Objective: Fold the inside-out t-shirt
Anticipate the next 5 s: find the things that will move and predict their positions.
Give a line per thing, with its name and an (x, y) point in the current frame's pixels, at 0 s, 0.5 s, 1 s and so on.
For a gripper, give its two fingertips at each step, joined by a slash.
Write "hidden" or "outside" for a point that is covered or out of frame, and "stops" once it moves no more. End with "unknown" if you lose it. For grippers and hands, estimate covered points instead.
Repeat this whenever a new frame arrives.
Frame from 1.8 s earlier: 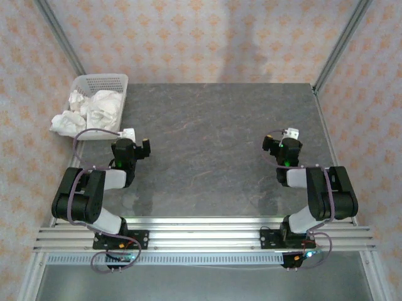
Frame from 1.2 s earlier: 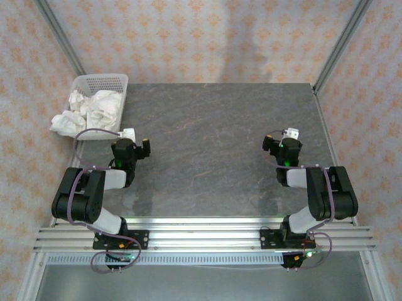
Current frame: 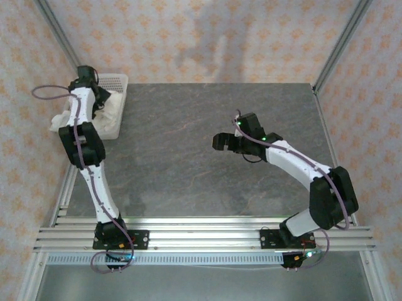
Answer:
white t-shirt: (90, 113) (122, 101) (155, 97) (173, 149) (173, 154) (172, 154) (171, 154) (168, 155) (177, 153) (183, 156) (190, 159)
robot's left gripper: (92, 113)/(102, 98) (101, 87)/(101, 87) (124, 55)/(124, 55) (124, 126)/(138, 118) (172, 162)/(187, 163) (185, 156)/(185, 156) (147, 154)/(147, 154) (123, 149)/(123, 149) (123, 113)/(123, 113) (108, 88)/(108, 88) (194, 93)/(194, 93)
robot's right gripper: (216, 143)/(235, 145) (216, 139)/(235, 141) (228, 129)/(248, 134) (232, 138)/(251, 144) (229, 142)/(248, 149) (230, 142)/(250, 149) (194, 144)/(214, 141) (204, 141)/(204, 141) (231, 117)/(231, 117) (249, 103)/(249, 103) (250, 146)/(258, 148)

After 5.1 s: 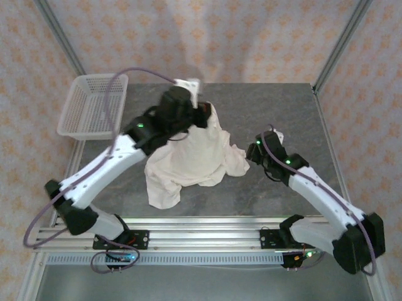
white t-shirt: (192, 159) (195, 163) (196, 164) (197, 164) (198, 164) (196, 125) (188, 128) (207, 132) (217, 152) stops
robot's left gripper: (209, 105)/(209, 105) (196, 123)/(212, 125) (130, 173)/(143, 168) (150, 181)/(161, 175) (154, 172)/(154, 172) (80, 91)/(80, 91) (64, 95)/(64, 95) (119, 67)/(119, 67) (155, 87)/(170, 83) (179, 123)/(201, 133) (205, 180)/(216, 204)
robot's right gripper: (253, 150)/(265, 154) (253, 136)/(268, 142) (240, 161)/(245, 164) (249, 143)/(249, 143) (254, 143)/(254, 143) (316, 85)/(316, 85) (321, 79)/(321, 79) (303, 43)/(303, 43) (264, 65)/(275, 71) (264, 132)/(275, 138) (247, 187)/(258, 191)

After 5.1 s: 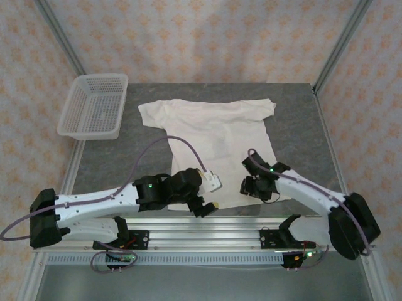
robot's left gripper: (206, 179)/(216, 203) (204, 177)/(215, 200) (219, 184)/(229, 207) (237, 185)/(248, 201) (233, 185)/(238, 191) (228, 179)/(228, 179) (228, 178)/(228, 178) (228, 178)/(228, 178) (227, 178)/(227, 178) (226, 178)/(226, 178) (217, 182)/(225, 193)
robot's right gripper: (246, 191)/(257, 194) (249, 192)/(249, 192) (246, 187)/(246, 187) (249, 185)/(249, 185) (249, 184)/(249, 184) (246, 181)/(252, 185) (237, 183)/(246, 184) (236, 185)/(247, 185) (234, 188)/(245, 187) (243, 183)/(243, 183) (244, 179)/(244, 179)

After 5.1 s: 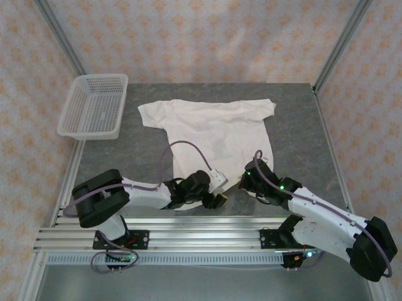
robot's left gripper: (217, 185)/(226, 197) (218, 184)/(221, 187) (217, 185)/(221, 190) (217, 184)/(217, 184) (217, 183)/(217, 183) (215, 182)/(215, 182) (216, 178)/(216, 178) (216, 178)/(216, 178) (216, 178)/(216, 178) (216, 179)/(216, 179) (211, 178)/(215, 181)
robot's right gripper: (244, 179)/(244, 179) (245, 181)/(245, 181) (245, 181)/(245, 181) (246, 182)/(246, 182) (241, 181)/(245, 183) (219, 191)/(225, 192) (211, 202)/(216, 201) (210, 191)/(217, 190) (211, 194)/(218, 193) (210, 193)/(216, 192) (211, 190)/(211, 190)

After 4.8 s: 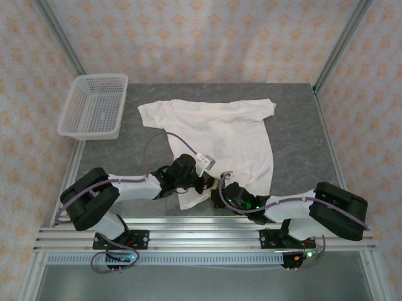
white t-shirt: (217, 145) (217, 145) (217, 145) (217, 145) (217, 144) (216, 141) (214, 140) (214, 142) (213, 141) stops
robot's left gripper: (216, 179)/(216, 179) (194, 167)/(203, 175) (195, 190)/(202, 199) (202, 184)/(202, 184) (193, 166)/(193, 166) (192, 168)/(192, 168) (189, 167)/(189, 167) (199, 168)/(209, 178) (214, 162)/(227, 173) (215, 143)/(215, 143) (216, 145)/(216, 145)
robot's right gripper: (212, 191)/(212, 191) (212, 189)/(212, 189) (209, 186)/(209, 186) (211, 187)/(211, 187) (205, 196)/(210, 195) (196, 180)/(203, 178) (241, 149)/(248, 151) (231, 147)/(238, 149) (229, 144)/(236, 146) (224, 153)/(230, 153) (218, 147)/(218, 147)

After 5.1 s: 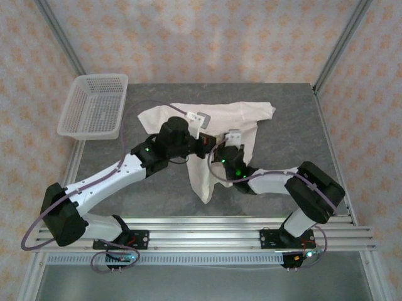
white t-shirt: (211, 139) (217, 137) (212, 139) (208, 147) (205, 155) (202, 160) (203, 162) (204, 163) (207, 162) (219, 160) (215, 158)
robot's left gripper: (218, 140)/(218, 140) (230, 119)/(230, 119) (227, 122)/(227, 122) (245, 126)/(245, 126) (239, 148)/(239, 148) (244, 160)/(244, 160) (234, 158)/(234, 158) (172, 110)/(172, 110) (169, 150)/(169, 150) (164, 135)/(180, 132) (203, 140)/(208, 142)
robot's right gripper: (227, 138)/(227, 138) (212, 149)/(212, 149) (223, 132)/(223, 132) (203, 142)/(203, 142) (196, 146)/(202, 147) (175, 159)/(194, 154) (193, 157)/(193, 157) (210, 177)/(210, 177) (215, 136)/(216, 136) (222, 126)/(222, 126) (219, 126)/(219, 126)

